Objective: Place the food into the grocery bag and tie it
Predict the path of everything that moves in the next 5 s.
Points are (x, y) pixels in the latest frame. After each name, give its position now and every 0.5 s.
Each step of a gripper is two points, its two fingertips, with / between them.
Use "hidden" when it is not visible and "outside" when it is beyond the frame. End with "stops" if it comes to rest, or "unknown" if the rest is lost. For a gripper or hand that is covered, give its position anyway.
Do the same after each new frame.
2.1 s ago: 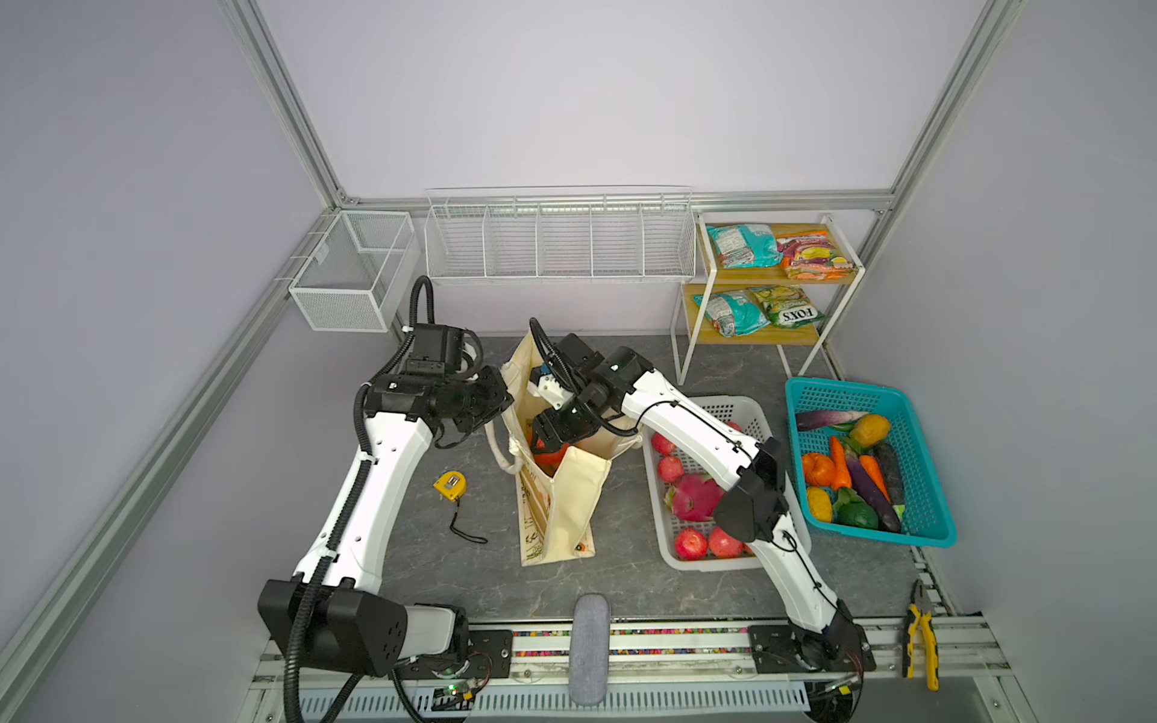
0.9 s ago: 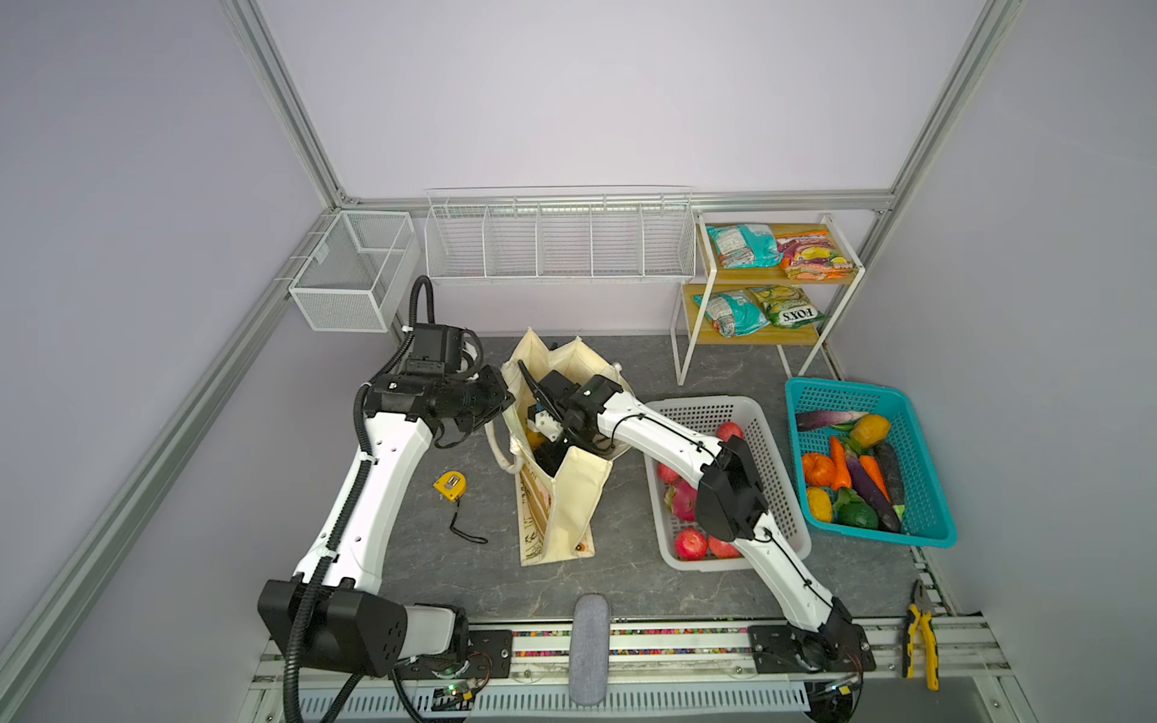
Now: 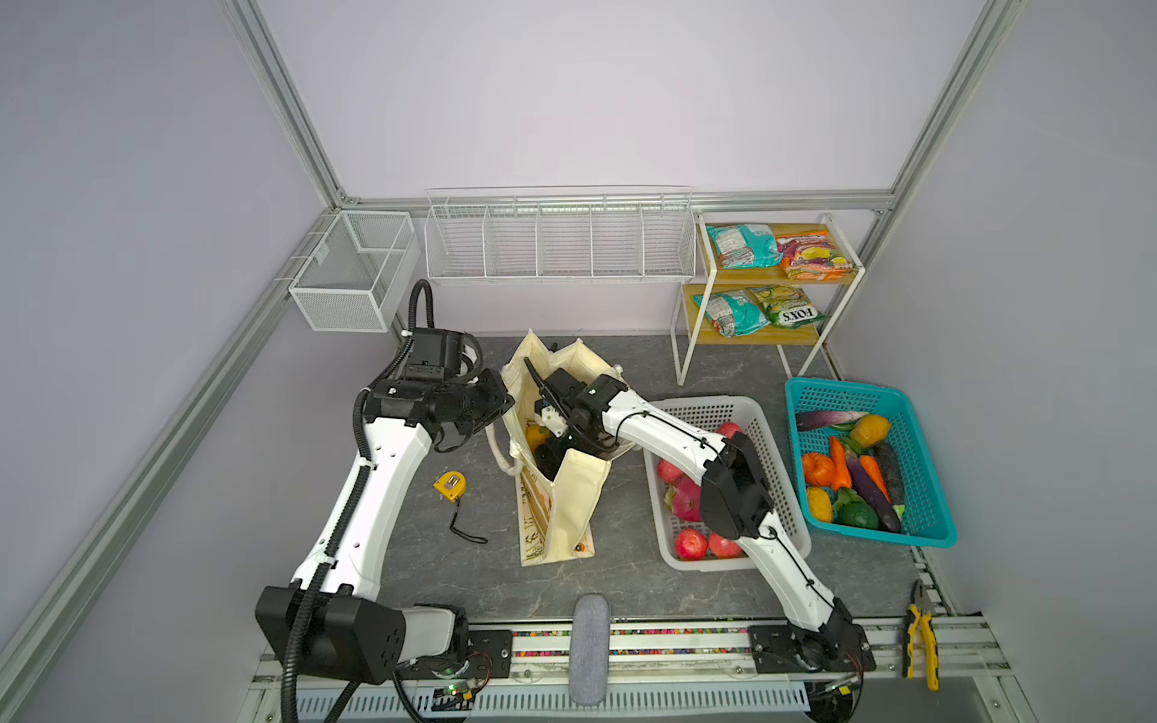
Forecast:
robot's left gripper: (512, 403)/(513, 402) (512, 403)/(513, 402) (510, 403)/(511, 402) (511, 400)/(512, 399) (512, 407)/(513, 406) (513, 411)/(514, 411) (501, 422)/(502, 421) (497, 426)/(498, 425) (494, 438)/(496, 437) stops
robot's right gripper: (544, 476)/(575, 459) (542, 425)/(575, 409) (562, 397)/(598, 379) (633, 383)/(674, 366) (662, 387)/(708, 375) (742, 395)/(796, 401) (727, 388)/(776, 403) (736, 366)/(785, 383) (797, 301)/(834, 334) (823, 252)/(844, 288) (838, 251)/(851, 292)

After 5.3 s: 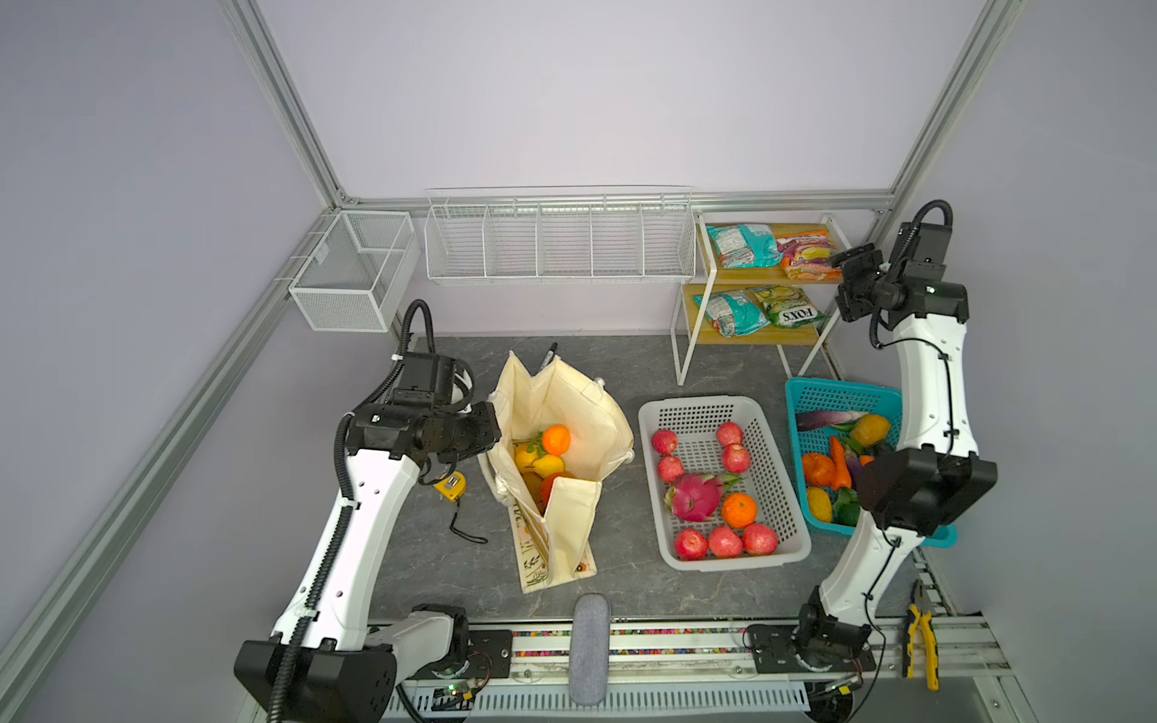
orange and pink snack packet: (813, 255) (813, 255) (811, 255) (810, 254) (810, 251) (816, 249) (823, 244) (835, 242) (822, 252) (724, 294) (617, 345)
robot's right gripper: (831, 258)/(838, 295) (829, 255)/(831, 279) (830, 255)/(832, 276) (829, 261)/(830, 271) (832, 264)/(833, 266) (845, 255)/(845, 257) (848, 238)/(849, 240) (864, 216)/(865, 218) (852, 215)/(853, 217) (726, 269)/(727, 270) (619, 323)/(621, 324)

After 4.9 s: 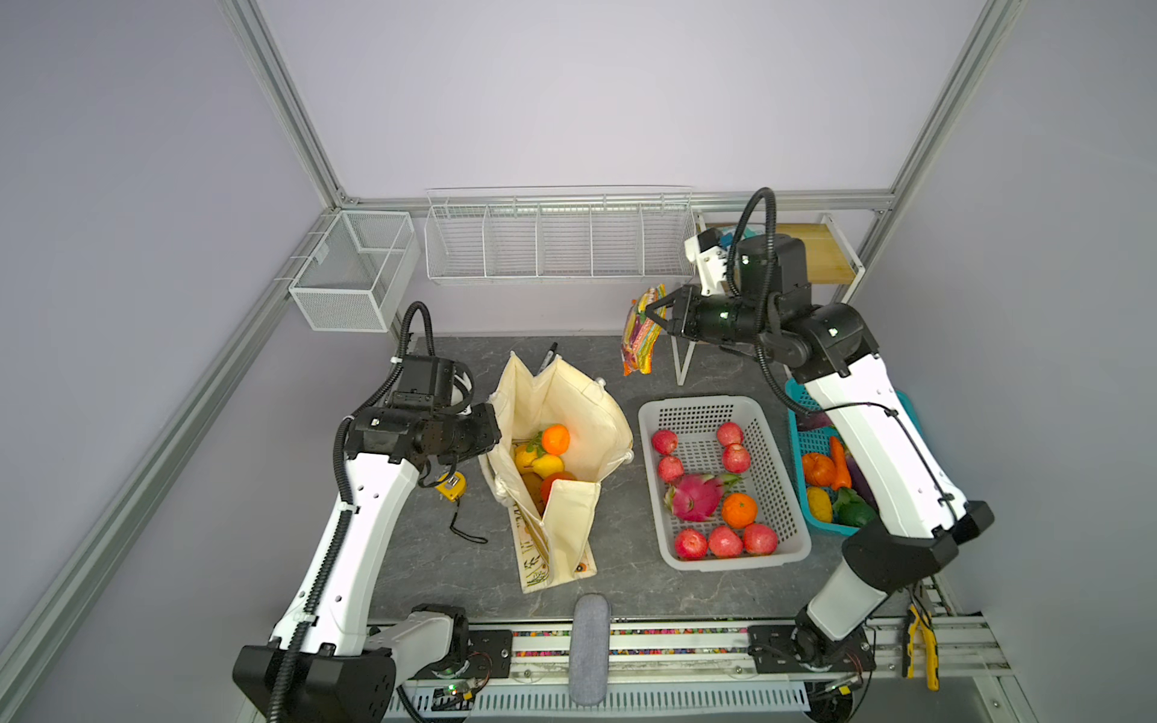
orange and pink snack packet: (642, 331) (569, 384) (544, 428) (538, 456) (533, 475) stops
robot's right gripper: (646, 310)/(648, 311) (563, 368)/(565, 368) (537, 417)/(539, 416) (526, 437)/(527, 436) (520, 452)/(522, 452) (522, 465)/(532, 460) (524, 451)/(549, 438) (561, 362)/(593, 348) (685, 245)/(722, 249) (811, 210)/(834, 237) (807, 224)/(823, 253)

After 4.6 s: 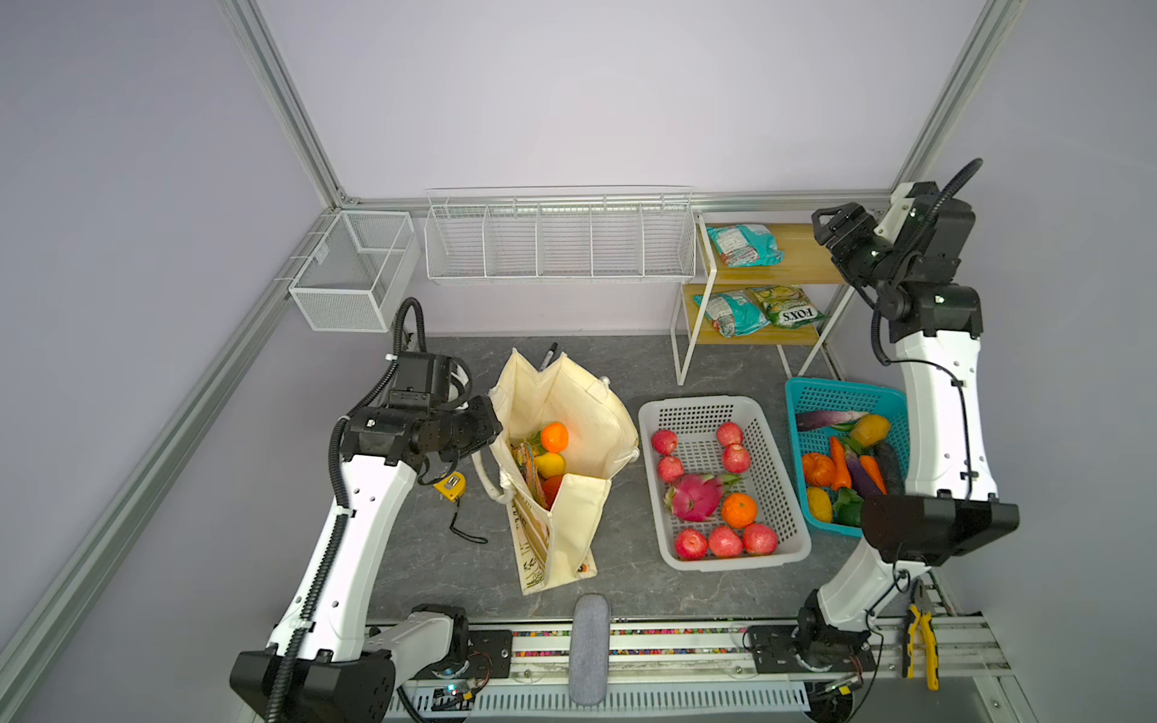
teal snack packet: (745, 244) (745, 244) (745, 244) (745, 244) (742, 243) (753, 234) (767, 223) (766, 223) (698, 262) (631, 301) (590, 347)
robot's right gripper: (814, 213)/(833, 241) (801, 227)/(814, 257) (783, 237)/(794, 266) (773, 234)/(782, 261) (757, 237)/(764, 258) (762, 243)/(763, 247) (770, 238)/(770, 240) (802, 204)/(803, 206) (764, 217)/(766, 218) (653, 275)/(655, 275) (582, 357)/(584, 357)

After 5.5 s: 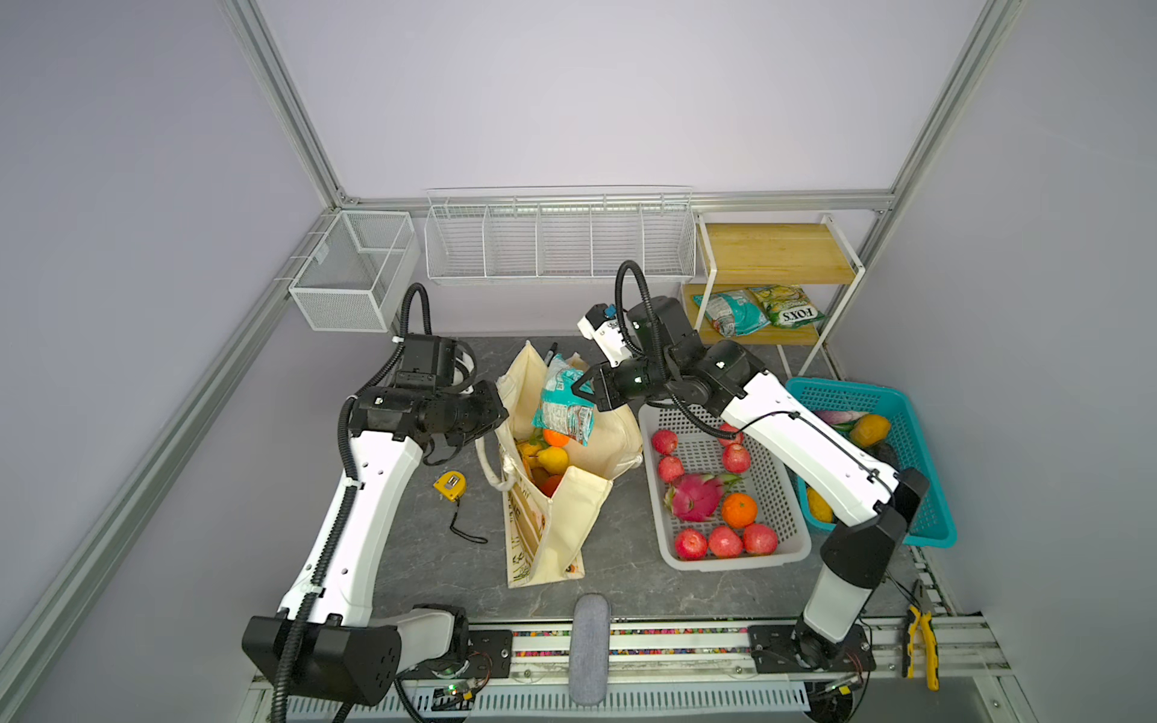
orange fruit: (557, 432) hidden hidden hidden hidden (557, 428) (555, 427) (553, 423) (571, 414) stops
teal snack packet: (566, 399) (554, 422) (541, 444) (539, 447) (540, 446) (540, 445) (539, 445) (535, 446) (546, 439) (543, 449) (542, 450)
robot's left gripper: (505, 415)/(506, 414) (508, 410)/(509, 410) (508, 410)/(509, 410) (508, 410)/(509, 410) (508, 410)/(509, 410) (508, 410)/(509, 410) (506, 416)/(507, 415) (503, 417)/(504, 416) (498, 410)/(499, 409) (496, 413)/(506, 408) (474, 411)/(502, 394)
robot's right gripper: (572, 390)/(573, 390) (542, 422)/(544, 421) (527, 438)/(529, 437) (518, 454)/(539, 443) (515, 449)/(547, 429) (553, 363)/(589, 338) (605, 427)/(644, 412) (611, 413)/(613, 413) (627, 401)/(629, 400) (633, 423)/(636, 423) (625, 419)/(631, 418)

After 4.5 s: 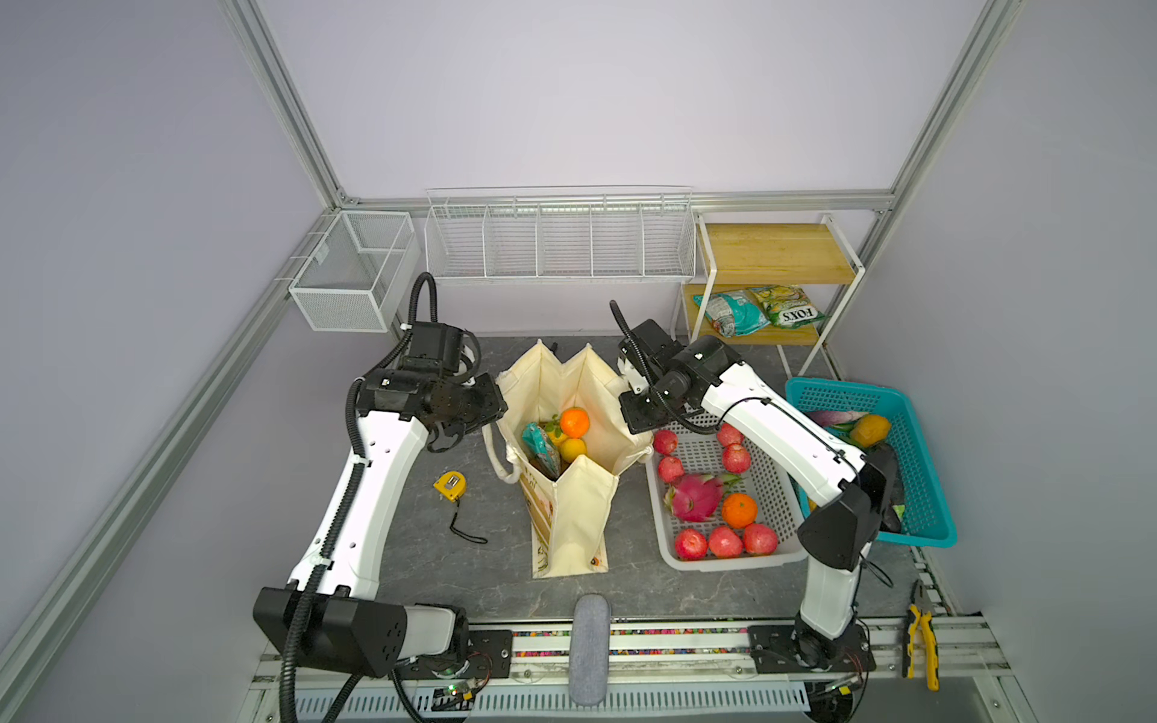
robot's left gripper: (496, 413)/(506, 407) (468, 410)/(498, 393) (432, 469)/(455, 442) (464, 475)/(483, 452) (475, 474)/(493, 453) (486, 461)/(493, 454) (485, 466)/(496, 454) (487, 461)/(489, 460) (476, 455)/(478, 453) (477, 447)/(478, 446) (476, 444)/(478, 442)
robot's right gripper: (632, 422)/(635, 422) (625, 419)/(631, 418) (621, 417)/(633, 414) (628, 415)/(630, 415) (626, 416)/(628, 415) (623, 416)/(625, 416) (620, 415)/(621, 415) (616, 415)/(618, 414) (595, 416)/(602, 414) (601, 390)/(626, 385) (666, 366)/(689, 373)

